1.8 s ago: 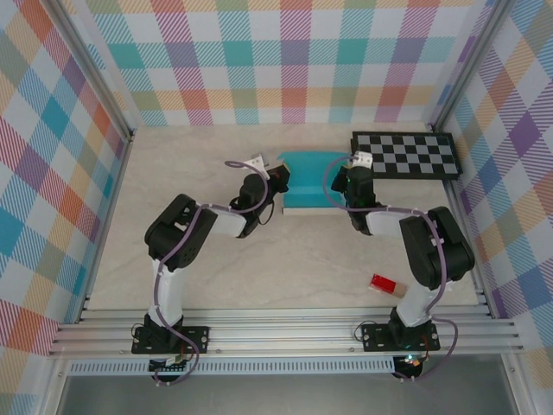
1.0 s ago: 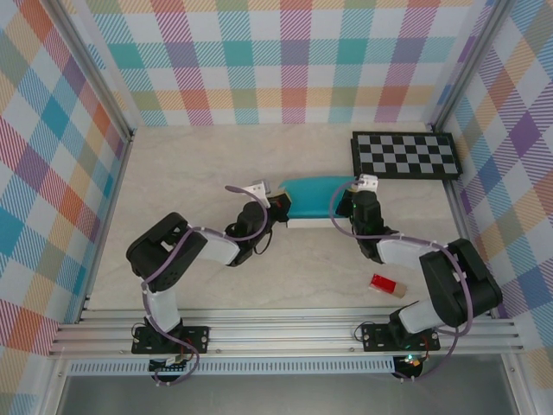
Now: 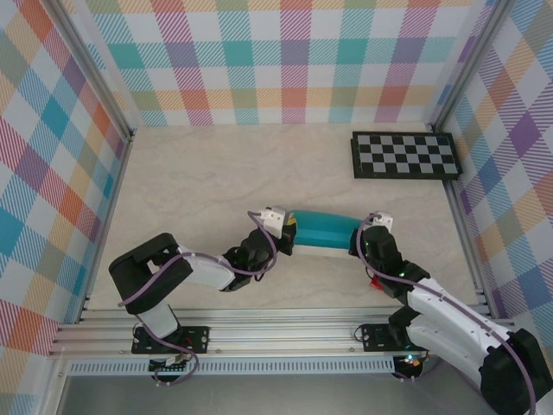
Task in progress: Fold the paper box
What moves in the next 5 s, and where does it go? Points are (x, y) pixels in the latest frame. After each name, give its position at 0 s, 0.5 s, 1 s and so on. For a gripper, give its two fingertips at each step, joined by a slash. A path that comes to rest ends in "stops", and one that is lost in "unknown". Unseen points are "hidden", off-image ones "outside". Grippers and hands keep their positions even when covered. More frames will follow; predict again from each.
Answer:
white and teal paper box: (325, 233) (333, 242) (336, 238) (335, 237) (334, 236) (332, 235) (330, 233) (328, 231) (327, 230) (329, 231) (333, 231)
robot's left gripper: (294, 221)/(295, 221) (301, 231)/(301, 232) (298, 239)/(299, 240) (300, 241)/(300, 241) (294, 244)/(299, 251) (300, 218)/(307, 219) (299, 232)/(307, 233) (300, 232)/(302, 233) (282, 215)/(294, 215) (285, 222)/(300, 222) (291, 235)/(303, 235)
robot's right gripper: (355, 232)/(358, 232) (356, 248)/(367, 250) (369, 238)/(379, 239) (344, 239)/(351, 239) (344, 246)/(350, 247) (342, 245)/(349, 245) (339, 243)/(346, 244) (338, 244)/(345, 245) (335, 238)/(346, 239) (339, 220)/(356, 222) (337, 244)/(352, 247)

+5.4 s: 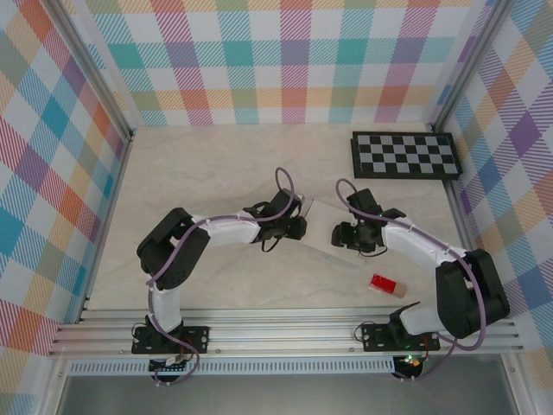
white and teal paper box: (336, 232) (336, 230) (335, 229) (331, 226) (323, 221) (321, 220) (321, 220) (321, 220) (320, 220) stops
robot's left gripper: (298, 227)/(303, 229) (298, 226)/(304, 227) (301, 226)/(304, 227) (291, 220)/(302, 222) (295, 192)/(305, 193) (296, 195)/(304, 196) (284, 201)/(297, 203) (292, 210)/(293, 210) (285, 211)/(296, 213) (285, 221)/(296, 223) (284, 220)/(294, 223)
robot's right gripper: (336, 241)/(352, 244) (351, 223)/(373, 230) (357, 236)/(364, 239) (358, 230)/(359, 231) (354, 226)/(355, 226) (353, 225)/(354, 225) (353, 225)/(354, 225) (353, 225)/(354, 225) (354, 222)/(355, 223) (349, 222)/(359, 224) (327, 209)/(337, 198)

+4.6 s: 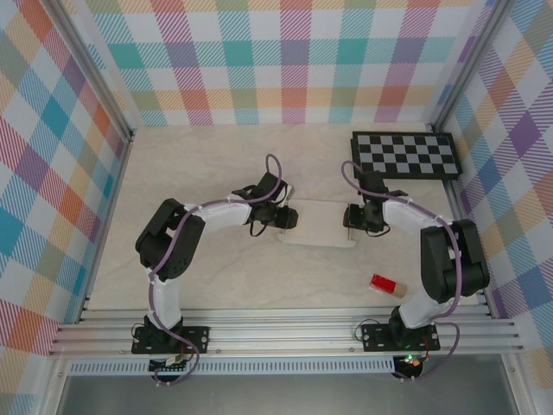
robot's right gripper: (348, 222)/(361, 225) (325, 216)/(332, 201) (319, 238)/(319, 220) (319, 240)/(319, 221) (317, 248)/(317, 225) (319, 250)/(319, 228) (318, 238)/(318, 231) (319, 243)/(319, 223) (341, 201)/(354, 193) (354, 218)/(363, 222) (351, 207)/(354, 209)

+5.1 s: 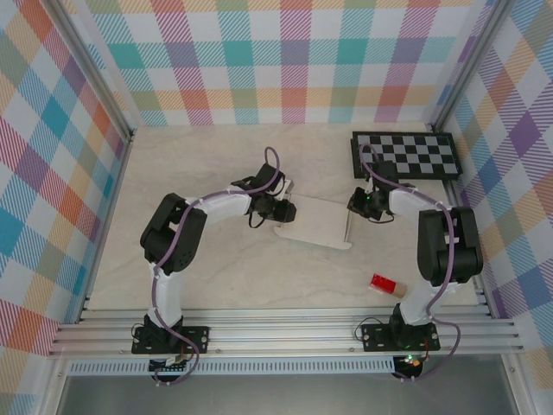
robot's left gripper: (284, 215)/(292, 217) (285, 216)/(293, 217) (286, 215)/(294, 216) (285, 214)/(292, 215) (285, 215)/(292, 216) (285, 215)/(292, 216) (285, 214)/(292, 215) (283, 216)/(290, 217) (282, 217)/(289, 218) (269, 214)/(280, 215) (268, 221)/(282, 221)
robot's right gripper: (350, 208)/(352, 209) (346, 205)/(349, 207) (341, 205)/(350, 210) (320, 242)/(325, 231) (314, 254)/(313, 242) (313, 251)/(311, 242) (326, 223)/(334, 207) (343, 243)/(358, 247) (339, 239)/(351, 242) (338, 233)/(348, 236) (338, 232)/(348, 235)

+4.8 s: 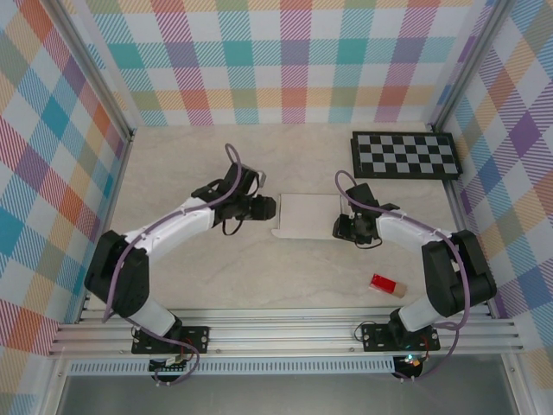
robot's left gripper: (260, 210)/(273, 210) (274, 226)/(288, 227) (273, 228)/(287, 229) (275, 230)/(287, 231) (277, 233)/(287, 233) (278, 235)/(289, 235) (281, 238)/(287, 238) (282, 236)/(290, 236) (279, 230)/(286, 229) stops
robot's right gripper: (338, 233)/(348, 235) (337, 231)/(347, 234) (337, 231)/(347, 233) (337, 231)/(347, 233) (337, 231)/(347, 233) (337, 230)/(347, 233) (338, 228)/(348, 232) (337, 227)/(351, 231) (340, 214)/(354, 216) (337, 223)/(350, 226) (337, 229)/(349, 232)

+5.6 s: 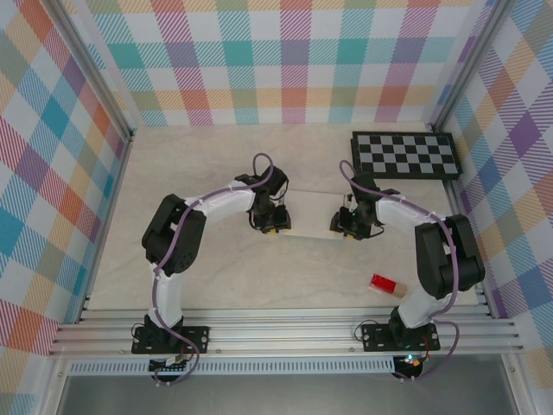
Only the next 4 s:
robot's left gripper: (278, 232)/(287, 230) (277, 234)/(286, 232) (278, 237)/(285, 235) (279, 237)/(284, 236) (281, 238)/(287, 237) (282, 236)/(290, 235) (284, 237)/(293, 233) (289, 237)/(294, 234) (291, 237)/(296, 234)
robot's right gripper: (333, 230)/(344, 234) (332, 231)/(342, 235) (331, 231)/(342, 236) (333, 232)/(342, 235) (337, 231)/(346, 233) (337, 229)/(347, 231) (336, 227)/(346, 229) (338, 224)/(349, 226) (338, 222)/(349, 224)

